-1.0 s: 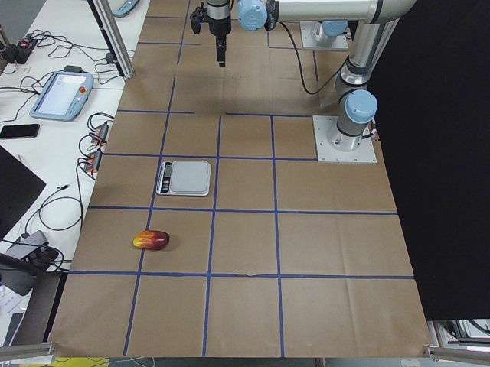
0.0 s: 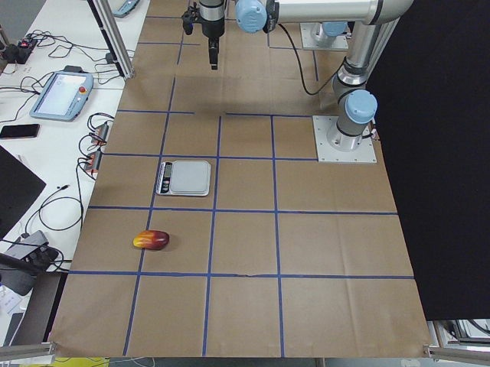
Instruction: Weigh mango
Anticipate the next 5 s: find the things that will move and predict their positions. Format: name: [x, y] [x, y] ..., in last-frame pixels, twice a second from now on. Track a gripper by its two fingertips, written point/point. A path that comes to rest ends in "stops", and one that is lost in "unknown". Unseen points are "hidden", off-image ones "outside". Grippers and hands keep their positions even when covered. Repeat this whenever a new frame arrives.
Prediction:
red-yellow mango: [151, 240] [151, 240] [151, 240] [151, 240] [151, 240] [151, 233] [150, 210] [150, 187] [158, 172] [172, 162] [179, 163]
black robot gripper: [214, 70]/[214, 62] [196, 112]/[194, 104] [160, 174]/[160, 164] [142, 217]/[143, 204] [141, 240]/[145, 223] [141, 248]/[146, 229] [141, 224]/[146, 206] [141, 200]/[146, 183] [149, 183]/[153, 168] [164, 173]/[166, 158] [171, 172]/[173, 157]

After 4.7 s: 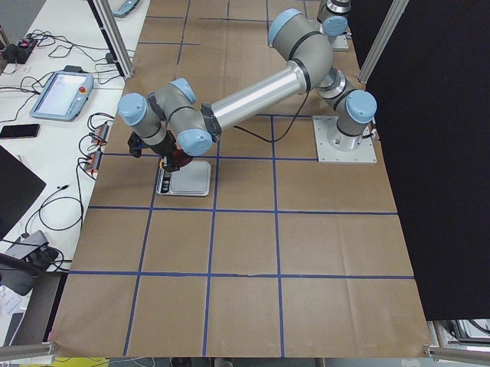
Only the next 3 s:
red-yellow mango: [177, 159] [181, 165] [185, 171] stops
black robot gripper: [170, 170]/[171, 154] [172, 174]/[174, 159] [175, 178]/[176, 163] [187, 139]/[188, 128] [202, 94]/[202, 86] [211, 80]/[210, 72] [217, 68]/[217, 60]

